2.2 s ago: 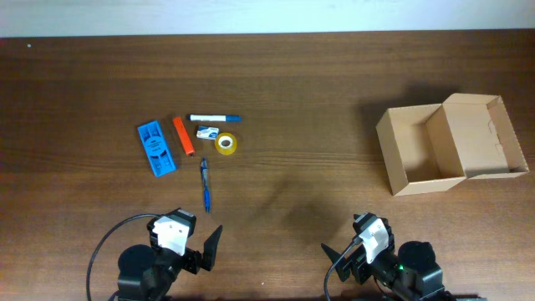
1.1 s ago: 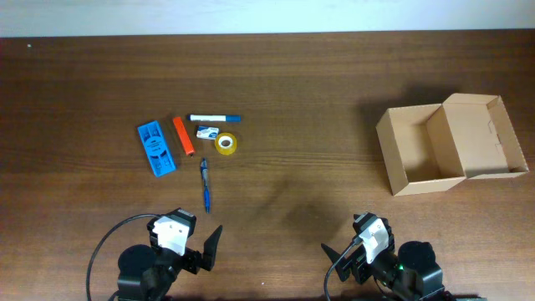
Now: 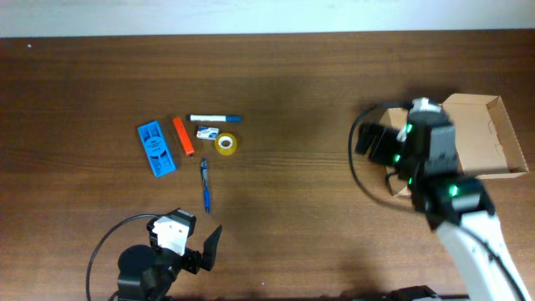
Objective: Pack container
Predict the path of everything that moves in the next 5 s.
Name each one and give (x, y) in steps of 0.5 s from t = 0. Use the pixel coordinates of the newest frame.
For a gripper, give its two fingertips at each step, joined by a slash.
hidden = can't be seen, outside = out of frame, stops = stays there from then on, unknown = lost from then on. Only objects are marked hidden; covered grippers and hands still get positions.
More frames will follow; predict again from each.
open cardboard box: (452, 144) (444, 139) (389, 124) (300, 130) (292, 134) (289, 138) stops
robot's left gripper: (182, 212)/(220, 228) (182, 212)/(220, 228) (182, 212)/(220, 228) (182, 212)/(220, 228) (182, 212)/(220, 228) (182, 212)/(220, 228) (182, 212)/(220, 228) (182, 212)/(220, 228) (187, 212)/(224, 229) (188, 206)/(225, 223) (172, 179)/(214, 190)
robot's right gripper: (362, 129)/(402, 142) (377, 148)/(388, 150) (324, 136)/(324, 136) (295, 181)/(295, 181) (292, 184)/(292, 178) (283, 197)/(294, 157) (317, 241)/(342, 202) (353, 267)/(384, 225) (373, 283)/(409, 242) (383, 286)/(425, 252) (383, 286)/(424, 253)

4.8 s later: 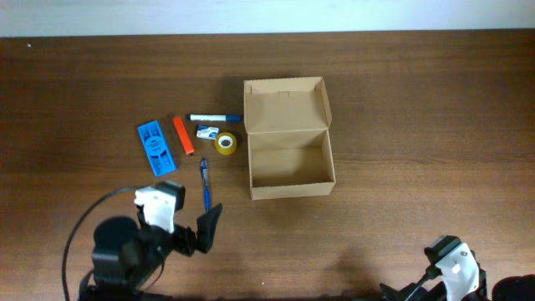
blue whiteboard eraser: (156, 148) (156, 148) (156, 148) (156, 148) (156, 148) (155, 128) (205, 111) (280, 137) (284, 150) (287, 162) (285, 175)
robot's left gripper: (179, 192)/(220, 207) (179, 174)/(218, 181) (144, 157)/(183, 143) (128, 161)/(165, 146) (142, 161)/(168, 153) (147, 165)/(165, 159) (197, 89)/(218, 97) (270, 137)/(280, 156) (274, 155)/(280, 173) (273, 162)/(278, 180) (273, 159)/(280, 184)

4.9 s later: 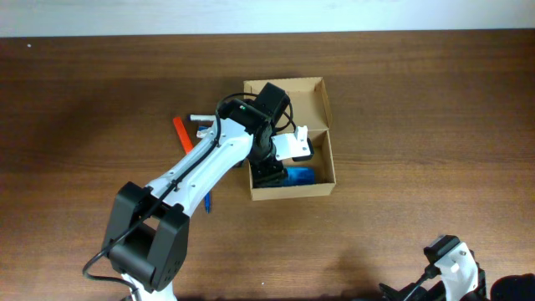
small white and blue staple box: (207, 132) (207, 132) (207, 132) (207, 132) (207, 132) (207, 132) (207, 132) (207, 132) (208, 132) (207, 135) (203, 114)
robot's left gripper: (273, 160)/(280, 184) (274, 145)/(284, 169) (196, 99)/(227, 103) (185, 104)/(224, 84) (190, 132)/(212, 95) (197, 146)/(212, 117) (203, 143)/(216, 117) (201, 143)/(213, 120) (206, 144)/(214, 128) (208, 141)/(211, 134) (198, 120)/(203, 113)

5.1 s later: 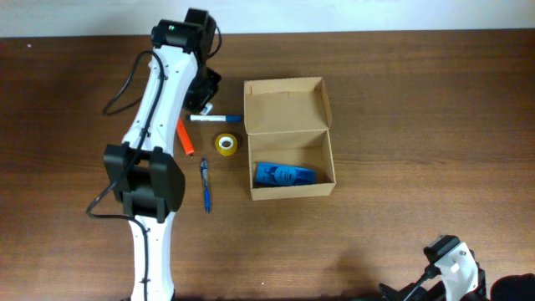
small white and blue staple box: (201, 105) (267, 112) (304, 143) hidden hidden (318, 169) (318, 175) (322, 176) stops
robot's left gripper: (200, 111)/(206, 104) (266, 113)/(275, 109) (300, 141)/(311, 139) (308, 150)/(319, 149) (314, 152)/(325, 152) (316, 168)/(326, 167) (317, 171)/(328, 170) (315, 172)/(332, 170) (258, 129)/(293, 118) (173, 134)/(208, 105) (170, 137)/(203, 113)

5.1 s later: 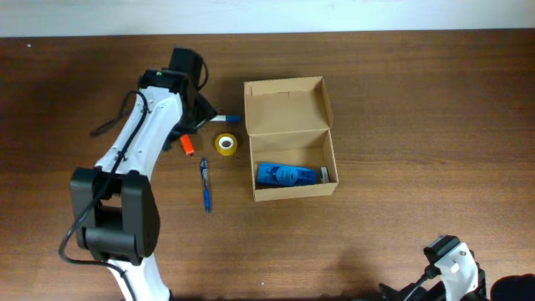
orange stapler: (183, 135) (183, 135) (184, 135) (188, 134) hidden hidden hidden hidden (274, 153) stops
robot's left gripper: (169, 143)/(201, 120) (175, 152)/(201, 134) (184, 151)/(196, 142) (189, 146)/(195, 142) (249, 121)/(256, 123) (284, 140)/(286, 148) (275, 149)/(277, 155) (269, 145)/(272, 159) (276, 137)/(281, 159) (223, 124)/(242, 138) (203, 130)/(223, 137)

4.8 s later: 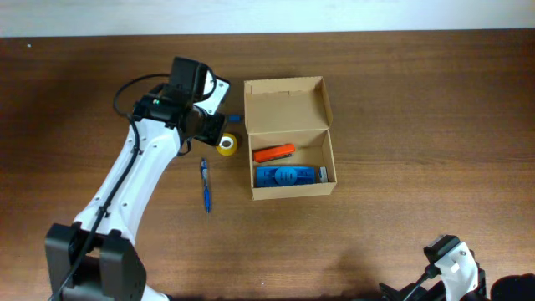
yellow tape roll: (226, 144) (226, 144) hidden hidden hidden hidden (313, 150) hidden hidden (309, 156) (309, 156)
robot's left gripper: (202, 122)/(223, 131) (207, 134)/(226, 140) (213, 139)/(242, 147) (220, 143)/(238, 148) (205, 131)/(224, 137) (268, 116)/(285, 131) (310, 135)/(319, 154) (314, 140)/(321, 160) (308, 137)/(317, 163) (239, 106)/(259, 121) (195, 95)/(212, 111)

